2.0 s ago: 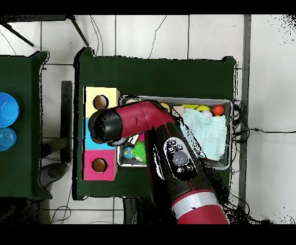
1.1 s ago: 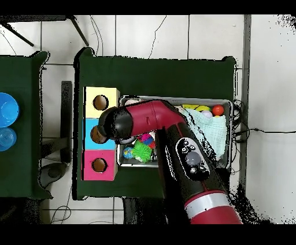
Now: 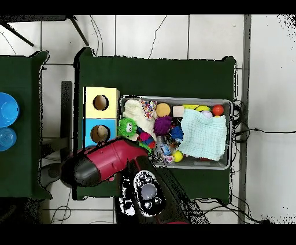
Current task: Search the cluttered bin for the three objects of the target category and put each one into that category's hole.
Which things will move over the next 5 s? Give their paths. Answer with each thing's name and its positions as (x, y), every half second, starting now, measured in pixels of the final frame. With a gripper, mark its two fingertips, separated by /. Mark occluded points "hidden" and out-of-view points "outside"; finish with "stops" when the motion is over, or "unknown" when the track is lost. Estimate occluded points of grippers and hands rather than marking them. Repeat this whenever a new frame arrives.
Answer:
robot gripper: (91, 163)/(103, 158) (95, 170)/(107, 165) (107, 166)/(119, 162) (135, 153)/(148, 153) (150, 134)/(163, 136) (154, 125)/(167, 128) (154, 117)/(166, 121) (147, 110)/(160, 114) (139, 108)/(152, 111) (138, 107)/(151, 111) (146, 108)/(159, 112)

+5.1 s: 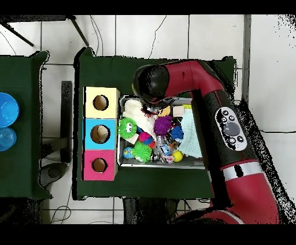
robot gripper: (148, 108)/(160, 112) (157, 107)/(169, 112) (154, 106)/(167, 110) (151, 107)/(163, 111) (158, 113)/(171, 118) (172, 127)/(183, 133) (173, 135)/(183, 144) (165, 138)/(173, 147) (160, 140)/(168, 149) (157, 142)/(167, 150) (157, 144)/(167, 150)

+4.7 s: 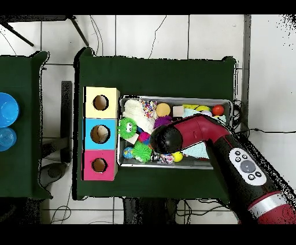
small clear plastic bottle with blue label: (165, 151) hidden hidden (164, 152) (164, 152) (164, 152) (162, 151) (145, 138) (128, 128) (109, 116) (84, 123)
robot gripper: (156, 143)/(166, 150) (157, 145)/(168, 150) (157, 146)/(169, 151) (159, 147)/(170, 151) (160, 147)/(169, 151) (161, 147)/(168, 151) (160, 146)/(167, 150) (145, 134)/(151, 140) (130, 124)/(133, 131) (114, 114)/(113, 122) (90, 120)/(89, 128)

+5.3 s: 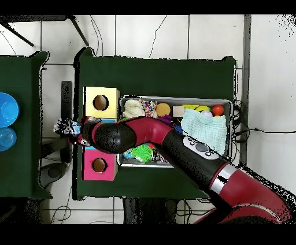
small clear plastic bottle with blue label: (68, 127) (70, 134) (73, 131) (78, 129) (81, 129) (84, 132) (86, 132) (89, 133) (91, 133) (93, 133) (96, 133)
robot gripper: (76, 123)/(74, 132) (77, 130)/(76, 139) (80, 128)/(79, 136) (85, 126)/(84, 134) (89, 126)/(88, 135) (91, 128)/(89, 137) (92, 129)/(91, 137) (93, 129)/(92, 137) (94, 129)/(93, 137) (96, 128)/(94, 138) (99, 126)/(97, 139)

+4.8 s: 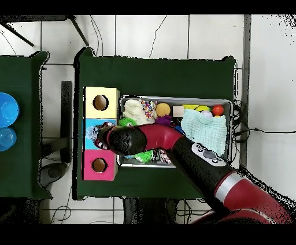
small clear plastic bottle with blue label: (94, 133) (98, 134) (100, 133) stops
robot gripper: (98, 126)/(96, 139) (102, 125)/(100, 140) (104, 126)/(101, 141) (111, 127)/(109, 141) (124, 124)/(123, 139) (139, 109)/(142, 123) (155, 97)/(162, 109) (162, 86)/(171, 95) (165, 75)/(176, 82) (176, 74)/(186, 81) (200, 82)/(207, 92)

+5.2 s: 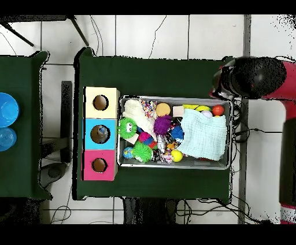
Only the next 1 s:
robot gripper: (212, 87)/(218, 98) (218, 98)/(222, 111) (205, 107)/(208, 120)

